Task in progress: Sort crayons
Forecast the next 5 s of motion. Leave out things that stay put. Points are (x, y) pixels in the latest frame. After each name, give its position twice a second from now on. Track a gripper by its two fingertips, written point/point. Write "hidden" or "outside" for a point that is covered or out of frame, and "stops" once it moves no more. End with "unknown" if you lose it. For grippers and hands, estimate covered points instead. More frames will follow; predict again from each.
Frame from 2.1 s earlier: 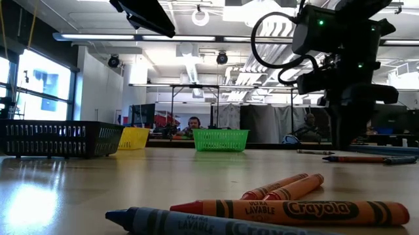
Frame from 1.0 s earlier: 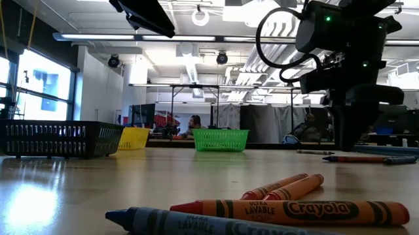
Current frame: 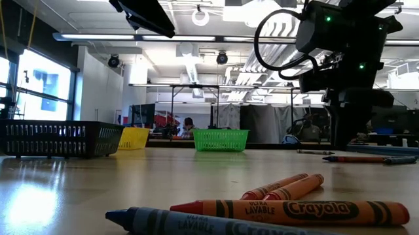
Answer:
blue crayon: (354, 159) (359, 159) (361, 160) (364, 160) (364, 160) (362, 160) (361, 160) (361, 160) (360, 160) (350, 159) (306, 125)
orange crayon: (364, 159) (367, 160) (368, 160) (368, 160) (369, 160) (368, 160) (370, 160) (375, 161) (381, 161) (410, 163) hidden
robot's right gripper: (338, 149)/(335, 146) (340, 157)/(337, 154) (342, 157)/(338, 155) (337, 156)/(334, 154) (333, 152)/(329, 152) (346, 157)/(341, 155) (346, 157)/(342, 154) (353, 162)/(348, 160) (356, 171)/(351, 168) (346, 170)/(346, 170) (274, 128)/(274, 128)

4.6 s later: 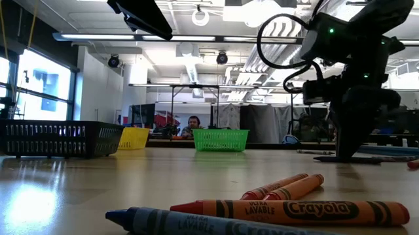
blue crayon: (347, 159) (295, 117) (243, 74) (220, 33) (218, 13) (217, 9) (216, 8) (212, 18) (149, 73) (126, 121) hidden
robot's left gripper: (172, 38)/(171, 34) (166, 45)/(166, 42) (173, 66)/(176, 67) (195, 38)/(197, 36) (209, 23)/(210, 18) (229, 23)/(232, 17) (230, 23)/(231, 20) (228, 28)/(228, 28) (147, 84)/(148, 84) (129, 122)/(129, 123) (126, 132)/(127, 132)
robot's right gripper: (340, 167)/(340, 167) (263, 119)/(263, 119) (222, 67)/(222, 67) (214, 24)/(214, 24) (214, 8)/(214, 8) (214, 4)/(214, 4) (214, 5)/(214, 5) (214, 7)/(214, 13) (243, 44)/(246, 50) (243, 46)/(246, 52) (243, 47)/(246, 53)

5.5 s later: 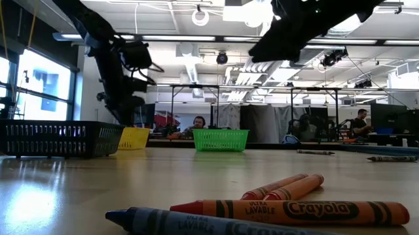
dark green crayon: (392, 159) (392, 159) (392, 159) (392, 159) (392, 159) (391, 159) (390, 159) (351, 142) (302, 121) (250, 100) (234, 110)
robot's left gripper: (127, 125)/(130, 126) (175, 63)/(177, 61) (200, 0)/outside (200, 4)/(200, 0) (199, 9)/(199, 5) (198, 10)/(198, 6) (198, 11)/(198, 7) (194, 21)/(194, 18) (183, 43)/(183, 40) stops
robot's right gripper: (250, 55)/(253, 61) (355, 108)/(358, 108) (397, 154)/(394, 151) (380, 153)/(378, 150) (378, 153)/(377, 152) (383, 165)/(380, 162) (385, 169)/(384, 168) (353, 153)/(353, 153) (277, 107)/(277, 107) (239, 81)/(239, 81) (222, 108)/(222, 108)

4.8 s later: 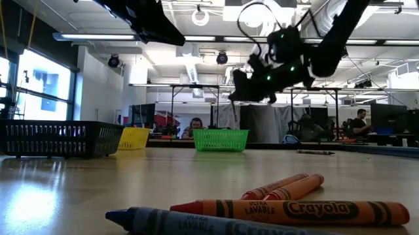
green crayon: (316, 152) (316, 152) (316, 152) (316, 152) (316, 152) (316, 152) (316, 152) (308, 148) (276, 135) (233, 118) hidden
robot's right gripper: (230, 99)/(230, 99) (217, 108)/(219, 109) (237, 104)/(243, 106) (305, 114)/(311, 114) (312, 138)/(318, 137) (313, 147)/(320, 147) (317, 160)/(325, 159) (313, 154)/(314, 154) (261, 116)/(261, 116) (220, 100)/(220, 101) (215, 117)/(215, 117)

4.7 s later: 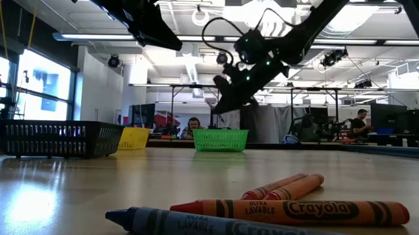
robot's left gripper: (181, 48)/(182, 46) (181, 48)/(182, 46) (179, 51)/(179, 50) (178, 52)/(179, 50) (181, 49)/(180, 48) (173, 51)/(174, 52) (158, 62)/(160, 64) (156, 67)/(158, 69) (156, 68)/(157, 70) (160, 65)/(161, 67) (160, 65)/(161, 67)
robot's right gripper: (215, 113)/(216, 113) (214, 117)/(216, 118) (231, 100)/(235, 103) (340, 72)/(347, 75) (407, 91)/outside outside outside outside outside outside outside

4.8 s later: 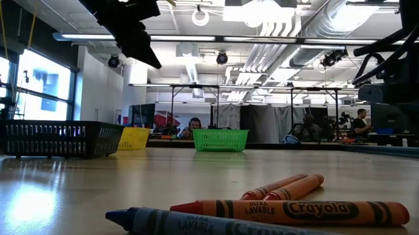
orange crayon: hidden hidden hidden (407, 163) (320, 162) (216, 161) (107, 158) (92, 157) stops
robot's left gripper: (160, 65)/(161, 67) (160, 65)/(161, 67) (160, 65)/(161, 67) (160, 65)/(161, 67) (155, 69)/(157, 70) (157, 70)/(159, 69) (154, 64)/(155, 63) (154, 65)/(155, 64) (161, 102)/(162, 102) (142, 131)/(141, 131) (123, 148)/(120, 150)
robot's right gripper: outside outside outside outside (388, 142)/(388, 142) (328, 91)/(328, 91) (318, 85)/(318, 85) (310, 79)/(310, 79) (309, 84)/(309, 84) (312, 91)/(312, 91) (314, 93)/(314, 93)

